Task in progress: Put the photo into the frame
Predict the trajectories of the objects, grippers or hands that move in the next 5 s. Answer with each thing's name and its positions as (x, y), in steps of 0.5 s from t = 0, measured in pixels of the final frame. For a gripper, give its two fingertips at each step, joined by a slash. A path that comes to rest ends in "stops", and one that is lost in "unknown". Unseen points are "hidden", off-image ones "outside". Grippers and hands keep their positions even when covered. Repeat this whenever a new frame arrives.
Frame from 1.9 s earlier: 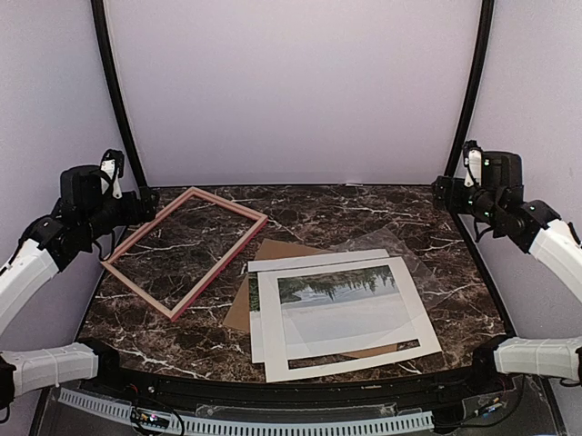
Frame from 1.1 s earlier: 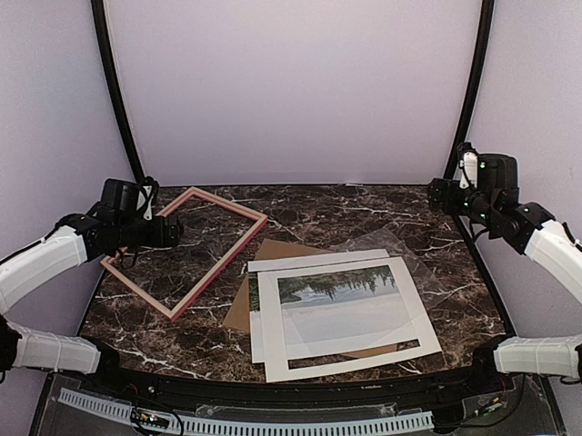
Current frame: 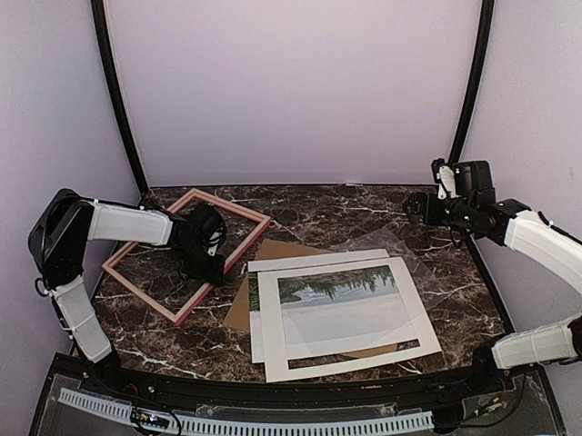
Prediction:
pink wooden frame: (187, 246) (199, 259) (208, 262) (217, 265) (221, 266) (221, 266) (221, 266) (221, 266) (221, 266) (221, 266) (216, 265)
clear plastic sheet: (356, 283) (362, 285) (369, 286) (375, 286) (378, 286) (378, 285) (376, 284) (373, 281) (372, 281) (372, 281) (367, 278)
white mat border: (342, 312) (351, 314) (363, 313) (374, 313) (378, 311) (377, 308) (377, 306) (379, 307) (379, 307) (379, 307) (374, 308)
landscape photo: (326, 301) (336, 302) (348, 302) (360, 302) (365, 302) (365, 302) (368, 304) (372, 309) (373, 311) (373, 311) (368, 312)
brown backing board: (319, 295) (327, 296) (336, 298) (346, 299) (351, 300) (352, 301) (355, 304) (360, 309) (361, 311) (361, 311) (355, 313)
robot's left gripper: (210, 279)/(223, 282) (245, 291)/(257, 290) (260, 282)/(283, 280) (284, 243)/(308, 247) (306, 247)/(329, 253) (318, 259)/(340, 263) (318, 271)/(336, 275) (309, 284)/(330, 287) (298, 249)/(321, 246) (310, 257)/(332, 250) (312, 260)/(331, 249)
robot's right gripper: (403, 206)/(435, 208) (401, 220)/(433, 223) (427, 243)/(457, 253) (444, 262)/(472, 281) (445, 280)/(470, 302) (436, 267)/(461, 287) (416, 244)/(435, 258) (408, 237)/(425, 248) (410, 242)/(428, 253) (408, 247)/(422, 256) (406, 249)/(416, 258)

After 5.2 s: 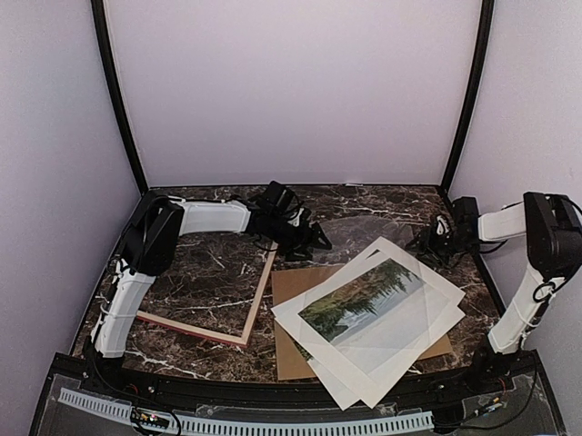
clear plastic sheet: (366, 277) (365, 273) (363, 271) (360, 268) (362, 274) (363, 267) (364, 239) (361, 203) (371, 191) (362, 184) (360, 181)
robot's left gripper: (312, 259)/(331, 248) (313, 259)/(331, 249) (313, 253)/(329, 244) (311, 252)/(327, 243) (308, 250)/(324, 241) (307, 241)/(323, 232) (290, 206)/(309, 203) (277, 202)/(292, 200) (288, 198)/(298, 196) (300, 191)/(308, 191) (308, 186)/(310, 186)
robot's right gripper: (406, 247)/(415, 256) (405, 241)/(416, 251) (406, 241)/(416, 250) (406, 234)/(413, 242) (407, 233)/(411, 238) (410, 226)/(410, 226) (407, 186)/(407, 186) (404, 147)/(404, 147) (408, 134)/(408, 134) (404, 123)/(404, 123) (405, 120)/(405, 120)

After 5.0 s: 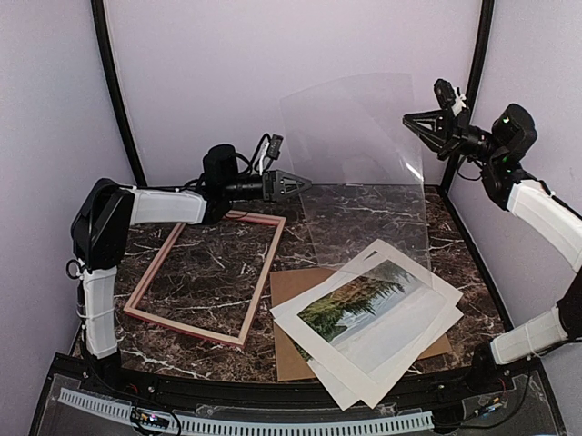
clear plastic sheet: (360, 181) (362, 189) (353, 192) (351, 193) (354, 186) (352, 183) (354, 182) (360, 181) (382, 180) stops
robot's left gripper: (308, 186)/(310, 186) (308, 195)/(308, 195) (305, 192)/(305, 191) (303, 190)/(303, 189) (300, 180)/(300, 180) (300, 179)/(300, 179) (300, 180)/(300, 180) (285, 184)/(287, 174) (191, 194)/(213, 182) (151, 243)/(179, 236) (158, 255)/(177, 250)
robot's right gripper: (405, 120)/(405, 120) (412, 132)/(412, 132) (408, 146)/(408, 150) (407, 151)/(408, 158) (406, 154)/(408, 162) (405, 161)/(406, 165) (405, 164)/(405, 165) (406, 156)/(406, 156) (410, 146)/(410, 146) stops

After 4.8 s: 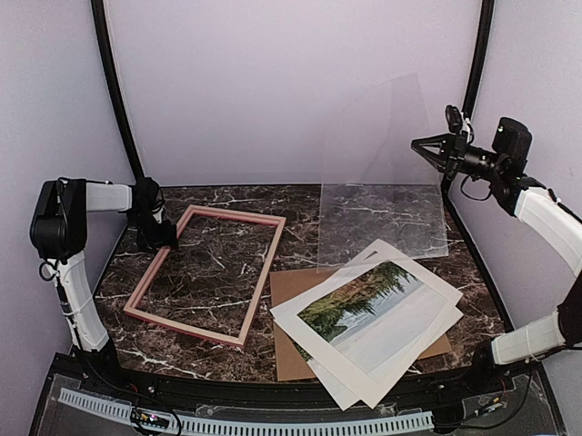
pink wooden frame: (212, 264) (229, 270) (252, 276) (266, 281) stops
clear plastic sheet: (382, 179) (382, 183) (383, 189) (356, 197) (282, 217) (261, 258) (265, 273) stops
white mat border: (370, 309) (389, 310) (410, 309) (424, 306) stops
landscape photo: (365, 313) (383, 316) (405, 315) (418, 312) stops
brown backing board: (352, 312) (370, 313) (394, 313) (410, 312) stops
robot's left gripper: (157, 252)/(179, 247) (165, 264)/(183, 260) (191, 277)/(207, 274) (199, 269)/(223, 264) (151, 234)/(175, 221) (134, 228)/(160, 215) (149, 239)/(176, 225) (168, 242)/(196, 231) (174, 245)/(201, 235) (179, 250)/(206, 241) (183, 253)/(209, 243)
robot's right gripper: (413, 145)/(413, 145) (412, 150)/(412, 150) (406, 157)/(406, 157) (376, 158)/(376, 158) (291, 166)/(291, 166) (279, 220)/(279, 220) (296, 247)/(296, 247) (300, 252)/(301, 252) stops

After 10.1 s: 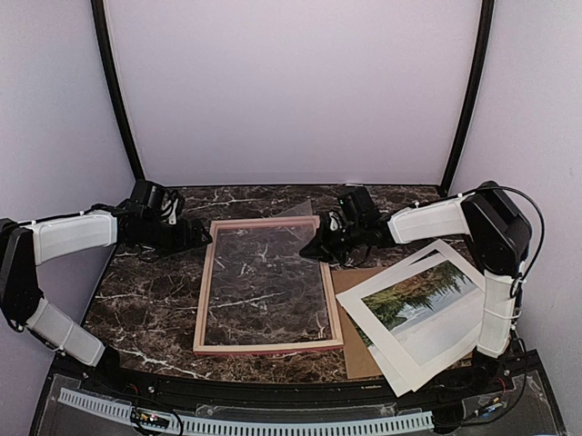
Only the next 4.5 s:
robot's left gripper: (185, 248)/(212, 239) (185, 248)/(212, 239) (185, 247)/(212, 237) (190, 248)/(216, 238) (212, 255)/(239, 247) (233, 271)/(260, 265) (234, 275)/(263, 271) stops
robot's right gripper: (301, 255)/(301, 255) (299, 255)/(300, 255) (296, 254)/(301, 259) (297, 257)/(307, 263) (302, 258)/(315, 263) (304, 260)/(317, 265) (307, 258)/(320, 262) (313, 255)/(327, 258) (313, 253)/(326, 255) (315, 260)/(326, 260)

